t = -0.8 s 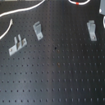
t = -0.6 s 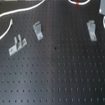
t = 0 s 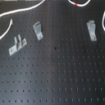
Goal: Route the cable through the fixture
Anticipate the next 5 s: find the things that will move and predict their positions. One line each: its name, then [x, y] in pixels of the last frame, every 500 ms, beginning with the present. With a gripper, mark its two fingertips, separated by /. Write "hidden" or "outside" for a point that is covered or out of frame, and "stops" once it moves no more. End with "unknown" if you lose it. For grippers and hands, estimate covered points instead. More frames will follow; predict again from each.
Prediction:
white cable with red tape: [76, 4] [76, 5] [73, 7] [71, 8] [69, 9] [68, 10] [67, 11] [67, 12] [67, 13] [66, 13] [65, 12]
robot gripper: outside outside [97, 6]/[97, 3] [94, 9]/[94, 6] [90, 12]/[90, 9] [85, 15]/[85, 12] [83, 19]/[83, 16] [84, 24]/[84, 20] [84, 27]/[84, 23] [78, 27]/[79, 24] [77, 27]/[78, 24]

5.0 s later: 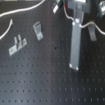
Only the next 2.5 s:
white cable with red tape: [65, 12] [67, 17] stops
robot gripper: [77, 27]/[78, 24] [80, 30]/[80, 26] [81, 30]/[81, 27] [82, 30]/[82, 27] [81, 30]/[81, 27] [81, 31]/[81, 27]

